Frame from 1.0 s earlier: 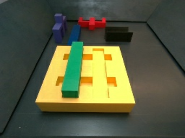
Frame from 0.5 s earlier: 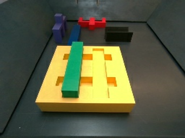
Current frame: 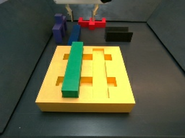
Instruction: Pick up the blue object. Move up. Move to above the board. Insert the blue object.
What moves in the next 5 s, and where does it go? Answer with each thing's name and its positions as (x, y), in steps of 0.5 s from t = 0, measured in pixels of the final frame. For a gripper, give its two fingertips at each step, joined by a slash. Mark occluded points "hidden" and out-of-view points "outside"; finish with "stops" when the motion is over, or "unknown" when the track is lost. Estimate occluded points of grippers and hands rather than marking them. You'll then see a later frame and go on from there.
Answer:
blue rectangular bar: (74, 37) (74, 37) (74, 37) (74, 37) (75, 37) (75, 37) (73, 36) (72, 29) (68, 1) hidden hidden
robot gripper: (72, 21)/(93, 21) (69, 31)/(89, 32) (66, 35)/(85, 36) (66, 41)/(84, 42) (70, 40)/(80, 41) (70, 41)/(80, 41) (69, 39)/(78, 40) (67, 32)/(77, 33) outside outside outside

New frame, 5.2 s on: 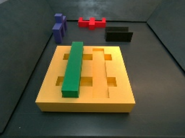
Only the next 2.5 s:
blue rectangular bar: hidden hidden hidden (107, 38) (105, 56) (102, 69)
robot gripper: outside outside outside (96, 41)/(116, 41) (95, 56)/(112, 57) (93, 67)/(110, 68)

